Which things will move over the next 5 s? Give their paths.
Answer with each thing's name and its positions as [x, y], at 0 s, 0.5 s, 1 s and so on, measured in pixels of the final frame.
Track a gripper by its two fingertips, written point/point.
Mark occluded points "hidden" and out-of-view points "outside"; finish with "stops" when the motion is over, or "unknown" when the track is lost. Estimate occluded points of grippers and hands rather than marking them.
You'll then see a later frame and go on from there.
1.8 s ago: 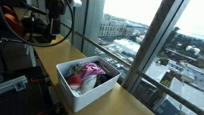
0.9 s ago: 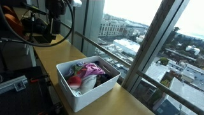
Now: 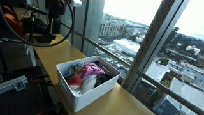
bright pink garment: [91, 70] [91, 70] [91, 70] [91, 70] [91, 70] [91, 70] [91, 71] [90, 67] [90, 52] [97, 21] [92, 21]
off-white cloth: [87, 84] [87, 84] [87, 84] [87, 84] [87, 84] [87, 84] [87, 84] [89, 78] [93, 62] [101, 29] [96, 27]
gripper: [53, 39]/[51, 30] [53, 39]/[51, 30] [61, 38]/[58, 30] [89, 41]/[83, 34] [98, 58]/[92, 51] [96, 77]/[91, 68] [93, 84]/[90, 77] [91, 71]/[90, 69] [97, 49]/[96, 47] [107, 14]/[106, 12] outside

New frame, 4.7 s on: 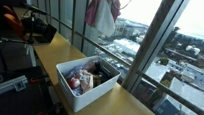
bright pink garment: [99, 10] [89, 26] [78, 41] [70, 53] [68, 60] [68, 62] stops
off-white cloth: [104, 18] [92, 31] [80, 44] [72, 54] [72, 59] [72, 60] hidden hidden hidden hidden [72, 60]
pale peach garment: [86, 79] [86, 79] [86, 79] [86, 79] [86, 79] [86, 79] [86, 81] [86, 83] [86, 79] [88, 73] [89, 66]
gripper: [104, 1]/outside [78, 0]/outside [78, 33]/[77, 32] [72, 48]/[71, 46] [76, 43]/[74, 38] [90, 49]/[87, 41] [94, 79]/[91, 70] [92, 89]/[89, 80] [90, 85]/[89, 81] [92, 72]/[91, 72] [99, 49]/[98, 48]

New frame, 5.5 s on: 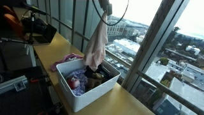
pale peach garment: [97, 45] [97, 19] [87, 27] [76, 37] [71, 44] [69, 50] [66, 55] [67, 56] stops
gripper: [106, 16]/[106, 16] outside outside [79, 8]/[78, 7] [69, 30]/[68, 30] [67, 38]/[67, 38] [72, 39]/[70, 37] [85, 39]/[81, 34] [91, 59]/[87, 52] [88, 73]/[85, 65] [88, 87]/[85, 78]

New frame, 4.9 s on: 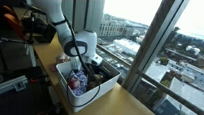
purple checkered garment: [77, 82] [77, 84] [78, 84] [79, 82] [88, 65] [97, 40] [87, 27] [75, 23] [72, 18] [70, 13] [68, 24]
red plush radish: [73, 82] [73, 83] [74, 82] [73, 79] [74, 84] [75, 87] stops
gripper: [88, 83]/[85, 74] [86, 93]/[83, 84] [86, 91]/[84, 85] [87, 80]/[87, 79] [91, 57]/[91, 56] [101, 28]/[100, 27] [90, 13]/[90, 12] [75, 12]/[75, 11] outside outside [69, 13]/[69, 13]

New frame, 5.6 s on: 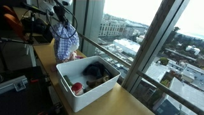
purple checkered garment: [65, 41] [67, 48] [72, 52] [74, 54] [73, 54] [72, 56] stops
gripper: [66, 28]/[65, 28] [68, 37]/[67, 37] [77, 46]/[77, 45] [84, 50]/[83, 49] [81, 49]/[81, 49] [80, 49]/[78, 48] [84, 48]/[79, 44] [93, 56]/[88, 50] [98, 64]/[92, 58] [102, 69]/[95, 63] [107, 70]/[99, 65]

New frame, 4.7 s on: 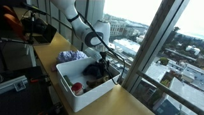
brown plush animal: [98, 82] [96, 83] [94, 85] [93, 85] [95, 82] [96, 70] [97, 54] [94, 38] [87, 21] [80, 4] hidden
dark blue garment: [96, 71] [96, 73] [96, 74] [96, 76] [96, 75] [98, 70] [100, 64] [99, 54] [94, 42] [89, 30] [79, 21]
gripper: [104, 70]/[97, 64] [107, 75]/[100, 70] [103, 88]/[96, 81] [100, 91]/[96, 87] [98, 88]/[97, 87] [99, 69]/[99, 69] [99, 56]/[99, 56] [101, 36]/[101, 36] [96, 17]/[96, 17] [89, 1]/[89, 1] outside

